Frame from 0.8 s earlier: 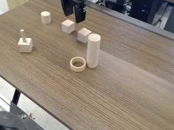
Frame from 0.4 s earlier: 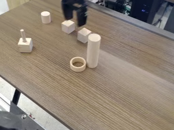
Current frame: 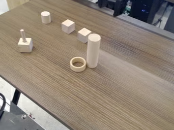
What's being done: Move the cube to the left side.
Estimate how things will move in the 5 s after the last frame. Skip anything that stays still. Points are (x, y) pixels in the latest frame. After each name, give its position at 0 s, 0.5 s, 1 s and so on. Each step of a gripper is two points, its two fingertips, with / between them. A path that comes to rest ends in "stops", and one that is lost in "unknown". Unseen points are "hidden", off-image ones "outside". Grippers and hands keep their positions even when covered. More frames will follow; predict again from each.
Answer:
wooden cube: (84, 35) (84, 35) (84, 35) (84, 35) (84, 35) (84, 35) (84, 35) (83, 35) (78, 33) (74, 31) (69, 30)
wooden cube: (68, 26) (68, 26) (68, 26) (68, 26) (68, 26) (68, 26) (68, 26) (68, 26) (68, 26) (66, 25) (64, 24)
black robot gripper: (101, 8)/(116, 17) (108, 29)/(122, 38) (105, 39)/(119, 50) (105, 42)/(119, 52) (102, 41)/(115, 50) (95, 41)/(108, 50) (91, 42)/(105, 52) (87, 43)/(101, 52) (83, 41)/(97, 49) (82, 39)/(96, 46) (80, 37)/(94, 43)

